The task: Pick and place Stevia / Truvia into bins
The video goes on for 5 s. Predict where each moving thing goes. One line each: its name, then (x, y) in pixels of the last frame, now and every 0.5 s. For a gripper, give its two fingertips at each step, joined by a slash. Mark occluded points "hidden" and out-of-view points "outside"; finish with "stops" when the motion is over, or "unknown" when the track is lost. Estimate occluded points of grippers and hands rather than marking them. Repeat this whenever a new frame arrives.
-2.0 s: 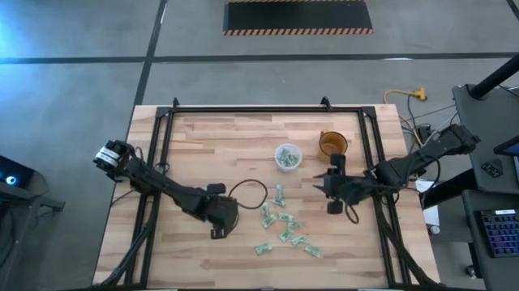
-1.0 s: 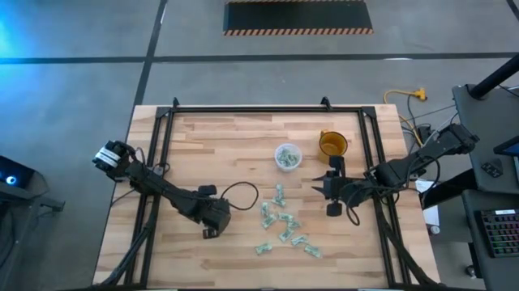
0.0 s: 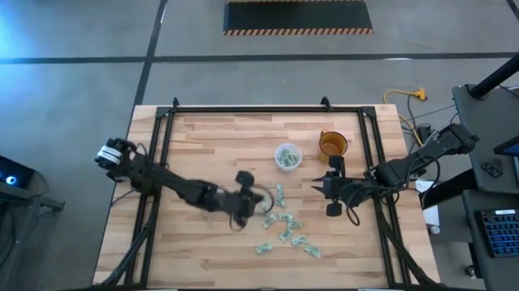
robot's left gripper: (264, 196)/(264, 196) (277, 155)/(277, 155) (287, 155)/(287, 156) (286, 152)/(286, 153) (283, 148)/(284, 157) (257, 176)/(256, 185) (246, 189)/(246, 198) stops
robot's right gripper: (312, 186)/(312, 182) (312, 186)/(312, 182) (312, 186)/(312, 182) (312, 186)/(312, 182) (313, 193)/(313, 189) (308, 220)/(306, 215) (298, 226)/(296, 221) (296, 228)/(295, 219) (299, 226)/(297, 218) (300, 223)/(299, 219) (299, 219)/(299, 219)

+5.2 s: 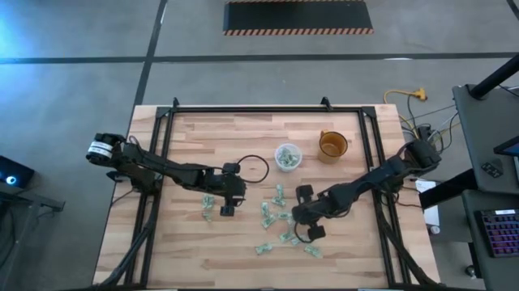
green sweetener packet: (293, 221) (292, 201) (291, 181) (290, 160) stops
robot's left gripper: (246, 189)/(245, 198) (246, 189)/(245, 198) (246, 189)/(246, 198) (247, 189)/(246, 198) (247, 189)/(246, 198) (236, 190)/(236, 199) (219, 192)/(222, 200) (212, 190)/(216, 198) (210, 195)/(215, 203) (211, 199)/(214, 203) (230, 197)/(230, 197)
robot's right gripper: (299, 216)/(299, 216) (297, 195)/(297, 195) (296, 161)/(296, 161) (299, 151)/(299, 151) (296, 154)/(297, 152) (306, 151)/(308, 146) (318, 160)/(319, 157) (318, 165)/(320, 162) stops

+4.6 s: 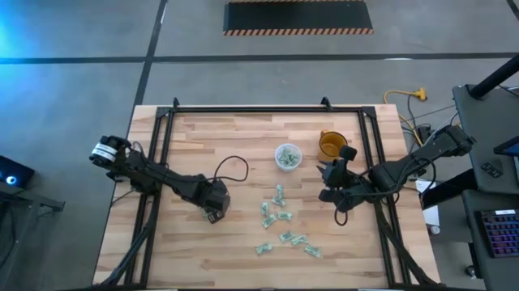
robot's left gripper: (212, 200)/(213, 202) (239, 197)/(239, 197) (270, 161)/(270, 161) (275, 148)/(275, 148) (292, 147)/(292, 147) (290, 144)/(291, 148) (280, 149)/(281, 157) (256, 179)/(255, 187) (246, 186)/(245, 194) stops
robot's right gripper: (318, 165)/(319, 162) (317, 165)/(319, 162) (317, 165)/(319, 163) (317, 165)/(319, 163) (318, 165)/(319, 163) (318, 166)/(319, 163) (318, 167)/(319, 165) (297, 202)/(297, 199) (285, 191)/(286, 189) (281, 193)/(282, 189) (280, 192)/(284, 184)

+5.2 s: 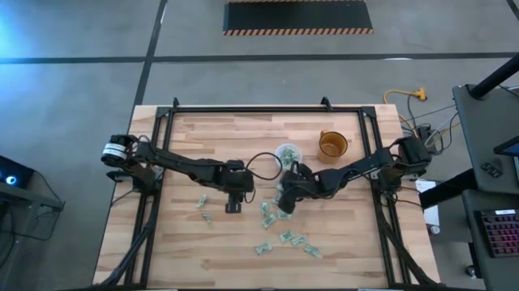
green sweetener packet: (280, 192) (280, 192) (280, 192) (279, 192) (278, 191) (279, 184) (282, 170) (285, 156) stops
robot's left gripper: (245, 186)/(245, 194) (245, 186)/(244, 194) (245, 186)/(245, 194) (243, 187)/(242, 195) (243, 187)/(242, 195) (243, 187)/(242, 195) (243, 187)/(243, 195) (244, 187)/(244, 195) (244, 187)/(244, 195) (224, 184)/(226, 191) (206, 185)/(210, 191)
robot's right gripper: (281, 191)/(284, 184) (282, 190)/(285, 185) (281, 192)/(285, 186) (280, 194)/(283, 188) (281, 194)/(282, 193) (279, 192)/(279, 192) (285, 167)/(285, 167) (289, 154)/(289, 154) (289, 156)/(291, 152) (295, 164)/(297, 158) (300, 177)/(302, 172)

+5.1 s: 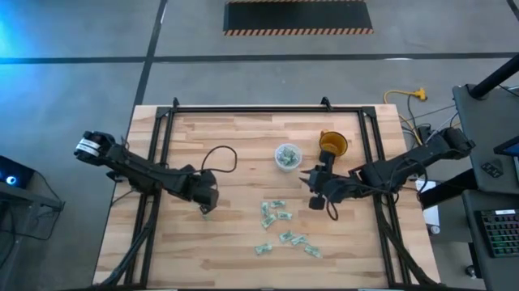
green sweetener packet: (202, 201) (202, 201) (202, 201) hidden hidden hidden hidden hidden (285, 158) stops
robot's left gripper: (204, 186)/(207, 192) (206, 190)/(210, 195) (205, 194)/(209, 199) (204, 196)/(208, 201) (204, 197)/(207, 201) (206, 198)/(206, 198) (237, 187)/(238, 188) (259, 162)/(259, 163) (282, 154)/(282, 155) (289, 155)/(289, 156) (288, 155)/(288, 162)

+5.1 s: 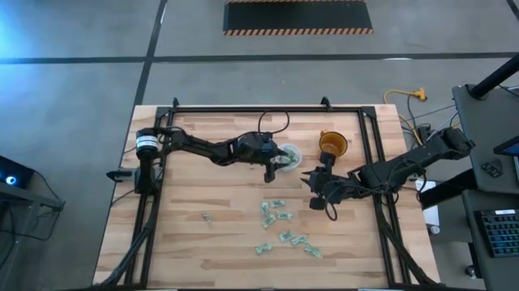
green sweetener packet: (278, 204) (278, 204) (278, 204) (278, 204) (277, 204) (279, 203) (282, 191) (284, 175) (287, 160) stops
robot's left gripper: (288, 154)/(289, 163) (262, 179)/(261, 190) (244, 197)/(242, 209) (244, 197)/(242, 208) (244, 197)/(243, 208) (244, 197)/(242, 208) (244, 196)/(243, 207) (245, 194)/(244, 205) (245, 193)/(244, 205) (227, 196)/(229, 207) (219, 212)/(220, 223)
robot's right gripper: (302, 178)/(303, 174) (296, 206)/(295, 202) (281, 207)/(281, 203) (284, 206)/(283, 197) (282, 205)/(281, 197) (284, 199)/(284, 199) (286, 182)/(286, 182) (293, 157)/(293, 157) (294, 153)/(295, 151) (299, 157)/(302, 151) (305, 170)/(308, 163)

